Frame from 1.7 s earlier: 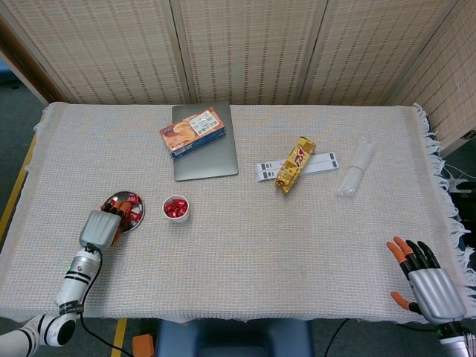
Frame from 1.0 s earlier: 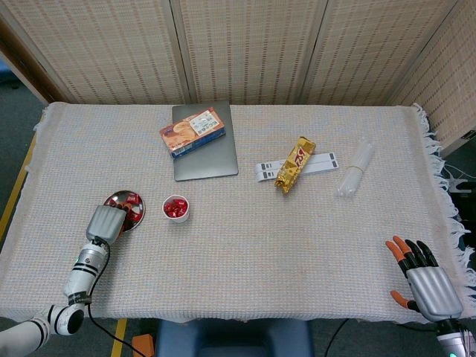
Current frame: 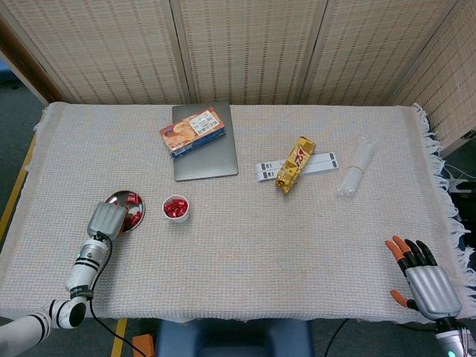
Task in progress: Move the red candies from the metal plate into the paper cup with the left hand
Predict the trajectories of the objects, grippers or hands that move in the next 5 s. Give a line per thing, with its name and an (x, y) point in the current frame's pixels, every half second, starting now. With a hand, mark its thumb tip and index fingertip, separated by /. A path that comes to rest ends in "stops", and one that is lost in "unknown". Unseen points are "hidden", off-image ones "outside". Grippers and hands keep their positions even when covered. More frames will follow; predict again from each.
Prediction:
left robot hand: (123, 222)/(127, 211) (121, 222)/(124, 209) (117, 222)/(120, 210) (115, 228)/(121, 208) (110, 227)/(115, 210) (113, 226)/(118, 213) (112, 225)/(116, 212) (142, 212)/(147, 199) (179, 210)/(187, 195) (173, 214)/(182, 195) (136, 222)/(146, 198)

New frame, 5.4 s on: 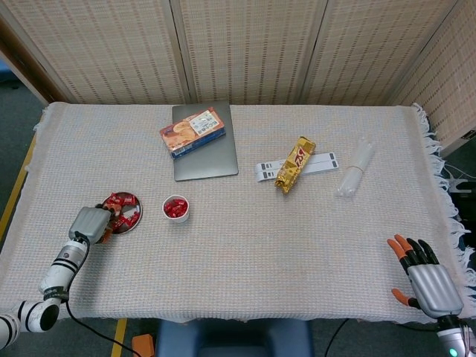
red wrapped candy: (118, 223) (118, 224) (117, 224) (117, 225) (117, 225) (128, 217) (157, 208) (175, 208) stops
red wrapped candy: (129, 200) (129, 200) (124, 208) (120, 215) (119, 217) hidden (119, 218) stops
red wrapped candy: (115, 201) (115, 202) (111, 210) (107, 216) (106, 217) hidden (106, 219) stops
left robot hand: (111, 230)/(120, 208) (110, 235)/(120, 214) (112, 238)/(121, 219) (114, 238)/(122, 222) (116, 234)/(122, 220) (129, 223)/(133, 208) (156, 213)/(161, 199) (174, 214)/(182, 198) (172, 215)/(185, 194) (149, 222)/(163, 198) (115, 241)/(122, 223)

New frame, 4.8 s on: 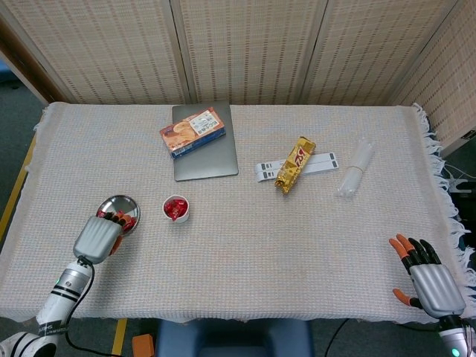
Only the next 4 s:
red wrapped candy: hidden (101, 242) (101, 242) (100, 239) (102, 232) (143, 204) (172, 201) (179, 205) (179, 207)
red wrapped candy: (128, 224) (128, 224) (125, 227) (120, 231) (118, 231) hidden (118, 231) stops
left robot hand: (121, 237)/(130, 218) (102, 248)/(107, 232) (101, 246)/(105, 232) (101, 243)/(104, 230) (104, 237)/(106, 223) (143, 208)/(148, 192) (170, 205)/(177, 187) (178, 206)/(186, 189) (178, 205)/(187, 184)

